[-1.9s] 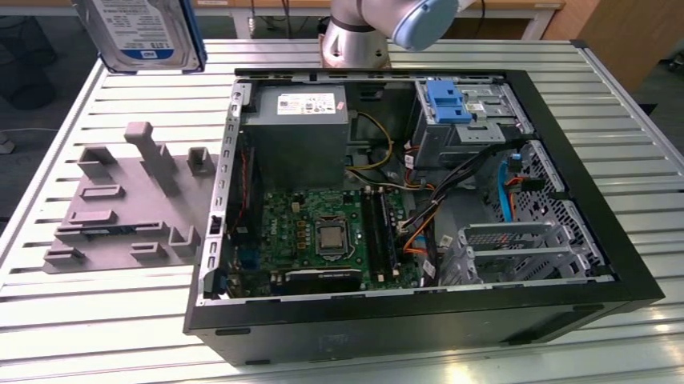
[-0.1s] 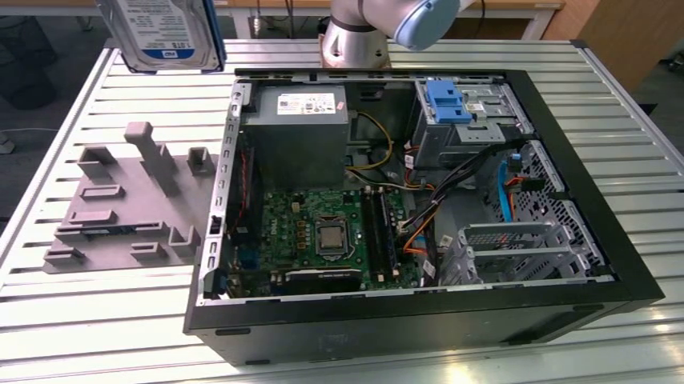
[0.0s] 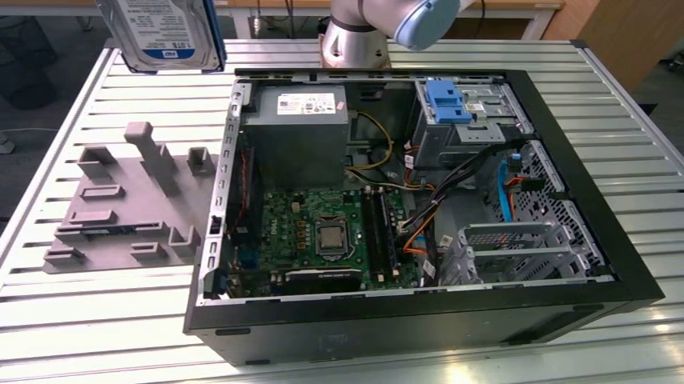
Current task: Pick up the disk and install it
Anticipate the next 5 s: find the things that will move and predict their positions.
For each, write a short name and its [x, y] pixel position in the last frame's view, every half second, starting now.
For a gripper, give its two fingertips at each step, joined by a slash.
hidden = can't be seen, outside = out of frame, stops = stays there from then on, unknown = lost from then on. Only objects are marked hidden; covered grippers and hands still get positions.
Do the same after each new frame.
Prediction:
hard disk in blue caddy: [160, 18] [162, 18] [164, 18] [166, 18] [168, 18] [173, 18] [179, 18] [186, 19] [186, 22] [186, 25] [195, 25]

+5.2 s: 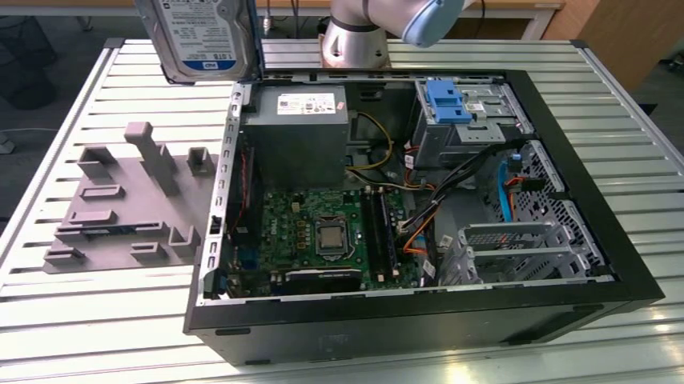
hard disk in blue caddy: [199, 25] [209, 25] [219, 25] [230, 25] [235, 25] [235, 27] [237, 30] [252, 31] [268, 31] [283, 32] [298, 33]
gripper: outside outside outside outside outside outside outside outside outside/[220, 0] outside/[245, 1] outside/[266, 1]

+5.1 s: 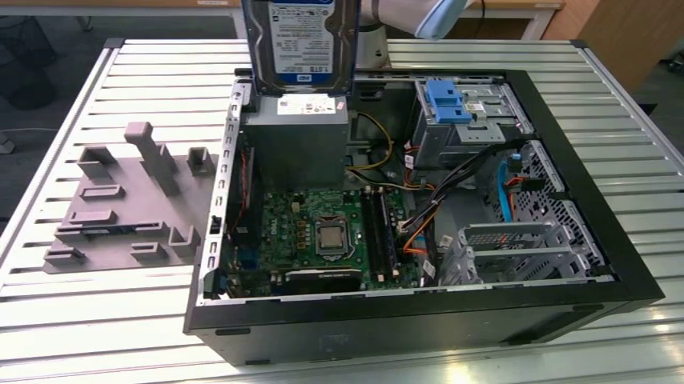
hard disk in blue caddy: [301, 33] [312, 33] [323, 34] [333, 34] [344, 34] [351, 39] [355, 46] [358, 49] stops
gripper: outside/[270, 1] outside/[288, 1] outside/[306, 1] outside/[319, 1] outside/[319, 1] outside/[320, 8] [320, 3]/[321, 18] [324, 5]/[325, 21] stops

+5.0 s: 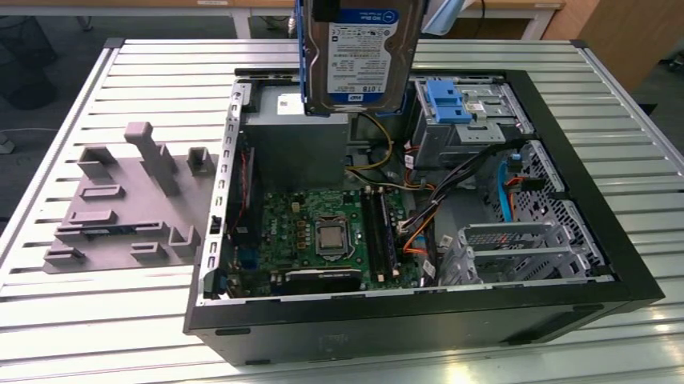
hard disk in blue caddy: [361, 49] [362, 51] [363, 52] [364, 54] [366, 59] [371, 71] [374, 83] [382, 94] [395, 103] [419, 106] [435, 110]
gripper: [327, 6]/[329, 21] [328, 6]/[330, 21] [328, 6]/[330, 21] [328, 6]/[330, 21] [330, 17]/[332, 33] [332, 30]/[334, 49] [336, 41]/[338, 59] [338, 61]/[341, 82] [354, 69]/[357, 91] [381, 72]/[387, 93] [394, 79]/[400, 100]

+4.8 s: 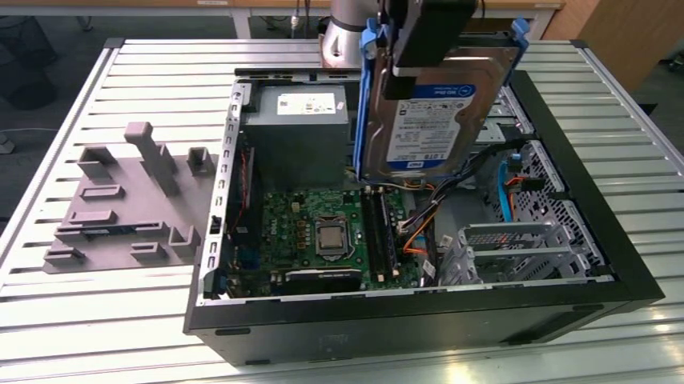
hard disk in blue caddy: [434, 108] [437, 114] [440, 120] [443, 127] [458, 130] [468, 137] [481, 149] [499, 156] [515, 161] [522, 165] [529, 169]
gripper: [392, 74]/[398, 95] [396, 89]/[403, 111] [398, 94]/[404, 117] [399, 94]/[405, 117] [412, 95]/[419, 118] [421, 104]/[429, 128] [431, 116]/[439, 142] [449, 123]/[459, 148] [471, 128]/[482, 153] [483, 138]/[494, 163] [493, 142]/[504, 168]

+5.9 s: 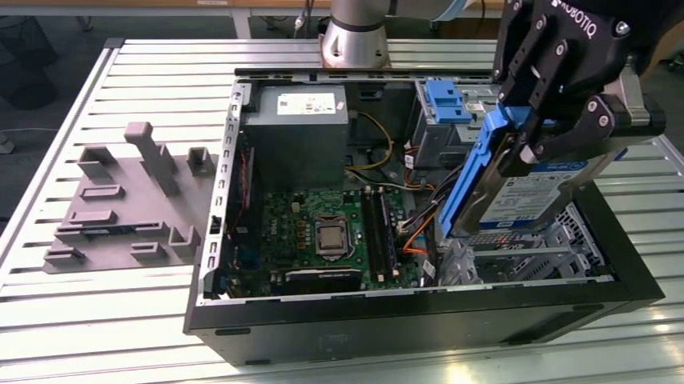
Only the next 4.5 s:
hard disk in blue caddy: [542, 176] [543, 176] [551, 177] [559, 180] [562, 185] [563, 187] [565, 189] [566, 191] [568, 193] [565, 198]
gripper: [499, 144]/[512, 169] [500, 144]/[512, 169] [511, 144]/[524, 169] [518, 149]/[531, 174] [522, 154]/[535, 179] [525, 155]/[538, 180] [531, 156]/[544, 181] [532, 158]/[545, 183] [530, 161]/[543, 186] [528, 164]/[540, 189]

